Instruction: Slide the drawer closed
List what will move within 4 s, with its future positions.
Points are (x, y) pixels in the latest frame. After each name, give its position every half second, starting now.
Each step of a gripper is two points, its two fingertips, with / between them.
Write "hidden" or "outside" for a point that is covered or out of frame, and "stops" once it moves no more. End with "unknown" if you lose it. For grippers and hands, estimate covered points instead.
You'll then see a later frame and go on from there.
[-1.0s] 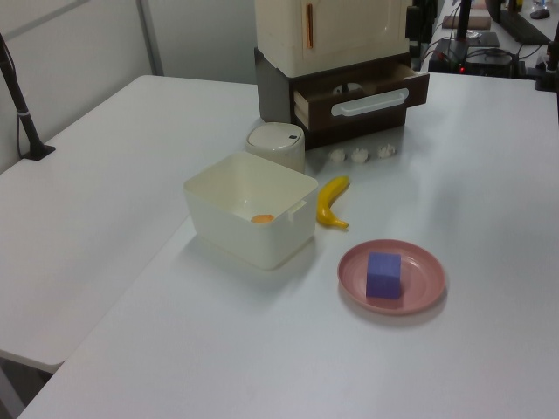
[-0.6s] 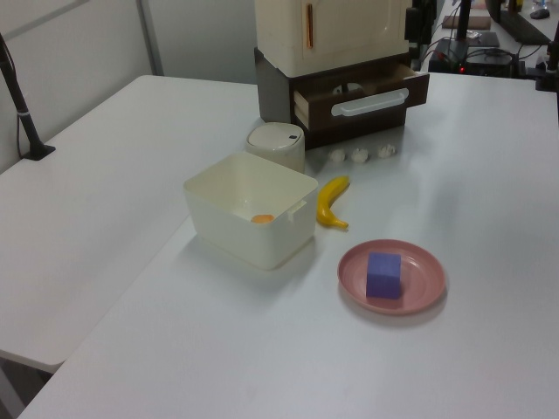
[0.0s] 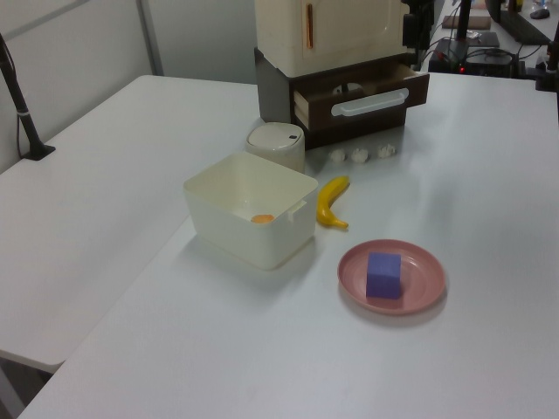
brown drawer with white handle: (362, 94) (362, 94) (362, 94) (362, 94) (362, 94) (362, 94) (361, 94) (353, 86) (346, 79)
gripper: (423, 50)/(413, 64) (423, 56)/(412, 70) (422, 65)/(412, 79) (422, 66)/(413, 80) (421, 83)/(414, 92) (402, 118)/(398, 120) (387, 115)/(385, 116) (372, 110)/(369, 111) (365, 100)/(363, 101)

